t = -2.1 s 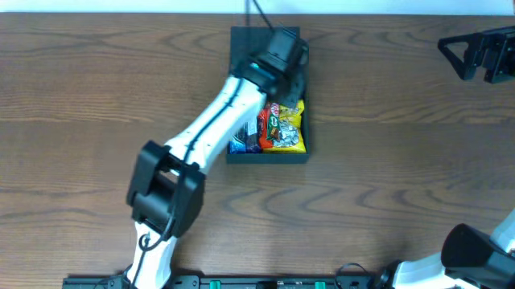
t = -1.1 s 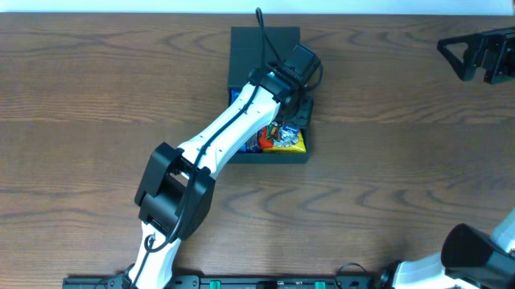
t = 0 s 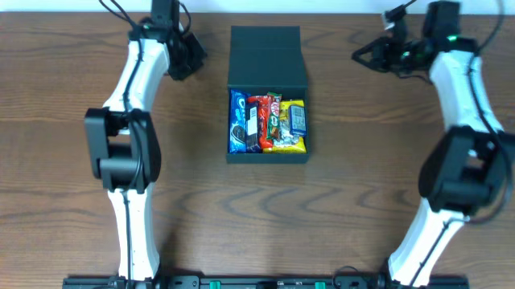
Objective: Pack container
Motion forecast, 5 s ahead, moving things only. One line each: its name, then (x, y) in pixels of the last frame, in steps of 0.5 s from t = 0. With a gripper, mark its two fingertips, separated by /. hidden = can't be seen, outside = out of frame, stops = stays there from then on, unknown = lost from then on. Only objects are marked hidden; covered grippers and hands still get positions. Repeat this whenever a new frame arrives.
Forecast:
dark green box with hinged lid: (267, 96) (267, 96) (267, 96) (267, 96) (267, 86) (268, 82) (268, 82) (268, 82) (266, 111) (265, 124) (264, 129)
robot's left gripper: (200, 65)/(200, 65) (216, 61)/(217, 60) (222, 72)/(223, 71) (227, 75)/(227, 75) (224, 74)/(225, 73) (237, 56)/(237, 56) (238, 35)/(238, 35) (238, 19)/(239, 19) (236, 18)/(236, 18) (222, 20)/(223, 20) (186, 26)/(187, 26)
robot's right gripper: (353, 56)/(353, 56) (316, 74)/(316, 74) (305, 84)/(305, 84) (295, 82)/(295, 82) (291, 70)/(291, 70) (291, 69)/(291, 69) (295, 55)/(295, 55) (299, 36)/(299, 36) (303, 25)/(303, 25) (305, 33)/(305, 33) (339, 30)/(339, 30)

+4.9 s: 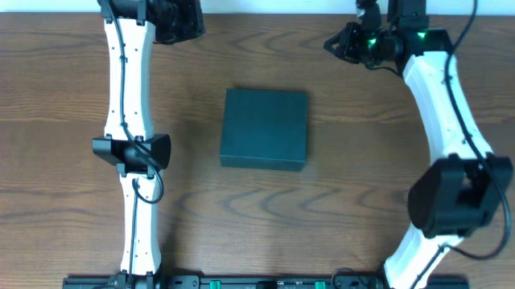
robot's left gripper: (196, 28)/(196, 28) (138, 10)/(139, 10) (121, 126)/(122, 126) (79, 198)/(138, 197) (79, 199)/(138, 199) (62, 199)/(124, 195) (75, 189)/(128, 178) (101, 179)/(147, 171) (117, 178)/(158, 172) (128, 176)/(168, 172) (128, 175)/(168, 172)
robot's right gripper: (328, 43)/(328, 43) (367, 13)/(367, 13) (357, 59)/(357, 59) (323, 89)/(360, 72) stops

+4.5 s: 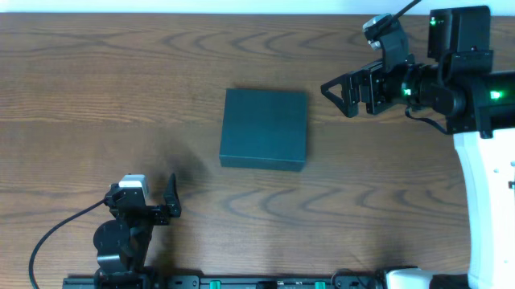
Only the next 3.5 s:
robot's right gripper: (323, 89)/(360, 72) (323, 89)/(360, 72) (317, 107)/(355, 82) (312, 173)/(347, 143) (316, 200)/(350, 174) stops

